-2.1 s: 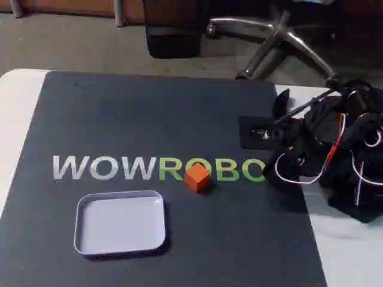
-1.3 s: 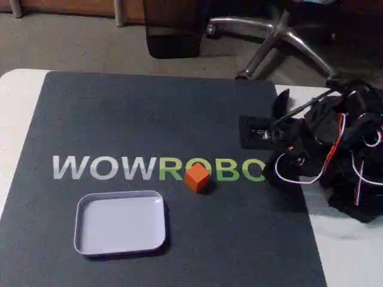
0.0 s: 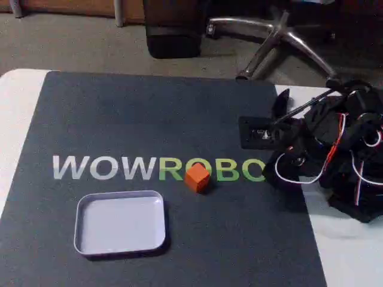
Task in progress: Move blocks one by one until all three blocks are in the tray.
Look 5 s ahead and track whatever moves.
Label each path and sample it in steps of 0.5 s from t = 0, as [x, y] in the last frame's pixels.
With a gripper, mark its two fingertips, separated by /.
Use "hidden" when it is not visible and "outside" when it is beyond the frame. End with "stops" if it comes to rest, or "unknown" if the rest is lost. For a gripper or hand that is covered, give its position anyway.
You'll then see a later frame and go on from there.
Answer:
orange cube block: [197, 178] [197, 178] [197, 178] [197, 178] [197, 178] [197, 178] [197, 178] [197, 178] [197, 177] [200, 173] [180, 170]
gripper: [263, 176]/[263, 176] [263, 176]/[263, 176] [263, 175]/[263, 175] [251, 140]/[251, 140] [264, 121]/[264, 121] [224, 139]/[223, 148] [212, 155]/[207, 174] [202, 162]/[190, 182] [200, 165]/[187, 185] [199, 172]/[193, 182] [180, 164]/[176, 175]

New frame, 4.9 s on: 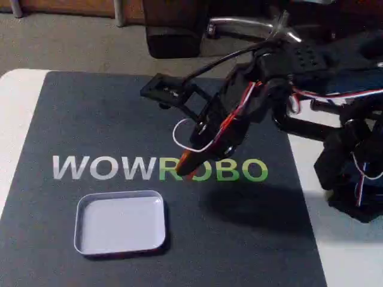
orange cube block: [188, 164] [150, 193] [129, 207] [127, 220] stops
gripper: [184, 163]/[179, 173] [143, 191]/[142, 205] [120, 199]/[120, 220] [134, 180]/[136, 230] [183, 141]/[193, 191] [229, 123]/[246, 174] [229, 135]/[237, 161] [240, 146]/[240, 146] [254, 178]/[254, 178] [263, 177]/[263, 177] [263, 176]/[263, 176]

